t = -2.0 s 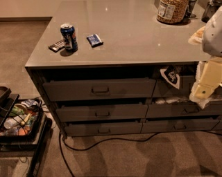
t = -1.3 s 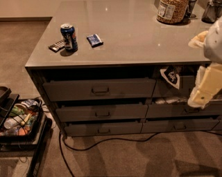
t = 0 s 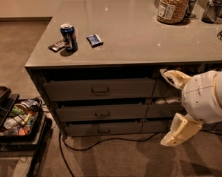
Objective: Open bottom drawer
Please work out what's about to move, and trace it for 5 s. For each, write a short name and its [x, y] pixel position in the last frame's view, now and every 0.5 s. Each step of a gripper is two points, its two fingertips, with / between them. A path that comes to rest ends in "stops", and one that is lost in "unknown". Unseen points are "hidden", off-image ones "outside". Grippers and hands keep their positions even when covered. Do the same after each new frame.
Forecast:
robot gripper with yellow fingers: [164, 73]/[162, 143] [161, 81]/[156, 140] [157, 88]/[150, 137] [155, 95]/[148, 142] [149, 114]/[143, 160] [139, 126]/[134, 167] [136, 129]/[131, 169] [130, 129]/[131, 166] [124, 133]/[130, 167] [123, 134]/[129, 168] [123, 134]/[128, 167]

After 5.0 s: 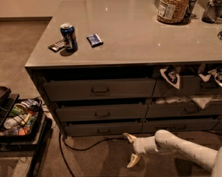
robot gripper with yellow fingers: [123, 134]/[128, 167] [124, 128]/[127, 160] [125, 123]/[126, 152] [125, 123]/[125, 152] [123, 126]/[123, 153] [123, 125]/[122, 151] [122, 121]/[121, 147] [123, 119]/[121, 143] [123, 119]/[121, 142] [123, 119]/[120, 140] [124, 119]/[121, 140]

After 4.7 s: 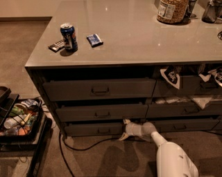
robot gripper with yellow fingers: [123, 119]/[119, 140] [124, 119]/[121, 140] [124, 119]/[122, 140] [123, 119]/[123, 143] [121, 120]/[123, 144] [121, 120]/[122, 144] [122, 119]/[122, 142] [122, 119]/[121, 139] [122, 119]/[120, 137] [121, 120]/[119, 134] [120, 121]/[118, 132]

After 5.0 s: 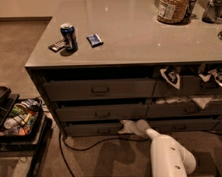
dark gray drawer with handle: [103, 129] [103, 129] [103, 130] [103, 130] [103, 130] [103, 131] [103, 131] [103, 131] stops
robot gripper with yellow fingers: [120, 121]/[118, 132] [119, 122]/[118, 132] [118, 123]/[118, 133] [119, 123]/[119, 134] [119, 124]/[119, 134] [119, 125]/[119, 135] [119, 126]/[119, 136] [119, 126]/[119, 136] [119, 127]/[119, 137] [120, 128]/[119, 138] [120, 129]/[119, 139]

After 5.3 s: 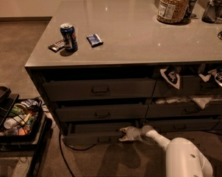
dark gray drawer with handle: [103, 133] [103, 133] [103, 134] [103, 135] [103, 137] [103, 138] [103, 140] [103, 141] [103, 142] [103, 144] [103, 146]
robot gripper with yellow fingers: [120, 130]/[119, 140] [120, 130]/[119, 139] [119, 130]/[119, 139] [120, 134]/[120, 143] [119, 137]/[120, 146] [120, 140]/[120, 149] [120, 142]/[120, 151] [120, 145]/[120, 154] [120, 146]/[120, 155] [120, 151]/[120, 159] [120, 153]/[120, 162]

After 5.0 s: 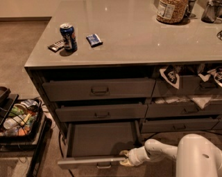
dark gray drawer with handle: [103, 146] [103, 147] [103, 148] [103, 149] [103, 150] [103, 151] [103, 152] stops
robot gripper with yellow fingers: [120, 153]/[120, 162] [120, 156]/[120, 165] [120, 158]/[120, 167] [120, 160]/[120, 169] [119, 161]/[120, 171] [119, 164]/[119, 173] [119, 165]/[119, 175] [119, 165]/[119, 175] [119, 166]/[119, 176] [118, 166]/[120, 176] [116, 164]/[121, 176]

